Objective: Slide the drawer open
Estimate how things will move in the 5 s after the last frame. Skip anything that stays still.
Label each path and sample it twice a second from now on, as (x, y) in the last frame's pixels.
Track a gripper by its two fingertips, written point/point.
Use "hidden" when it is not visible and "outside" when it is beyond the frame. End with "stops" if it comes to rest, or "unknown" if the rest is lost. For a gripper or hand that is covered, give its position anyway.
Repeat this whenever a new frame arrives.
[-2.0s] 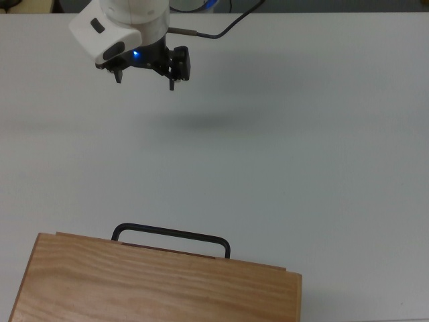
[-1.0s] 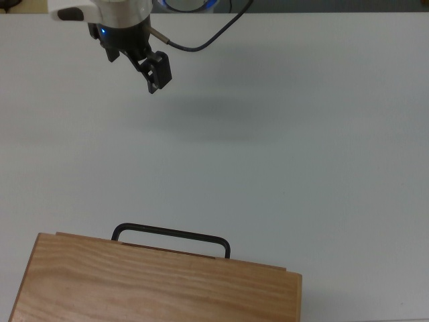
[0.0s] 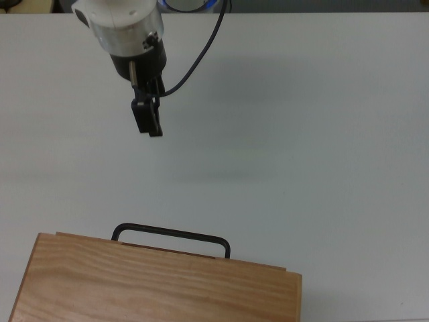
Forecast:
wooden drawer with black handle: (157, 321) (157, 321) (157, 321) (157, 321) (157, 321) (157, 321) (158, 321) (161, 318) (167, 288) (172, 263) (177, 239)
gripper: (160, 94)/(157, 134) (163, 155)/(156, 189) (188, 178)/(185, 206) (175, 207)/(169, 230) (176, 221)/(173, 236) (170, 233)/(168, 238) (170, 233)/(168, 237) (173, 215)/(172, 219) (178, 187)/(177, 191) (182, 163)/(181, 167) (184, 148)/(183, 152)

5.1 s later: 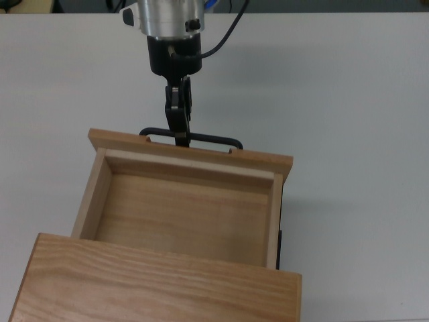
wooden drawer with black handle: (178, 233) (182, 211) (188, 188) stops
gripper: (185, 144)/(184, 148) (187, 126)/(186, 131) (188, 96)/(187, 102) (188, 87)/(187, 92) (190, 54)/(186, 71) (189, 27)/(198, 62) (178, 30)/(207, 58) (157, 36)/(199, 54) (147, 43)/(195, 51) (132, 41)/(180, 47) (134, 41)/(181, 47)

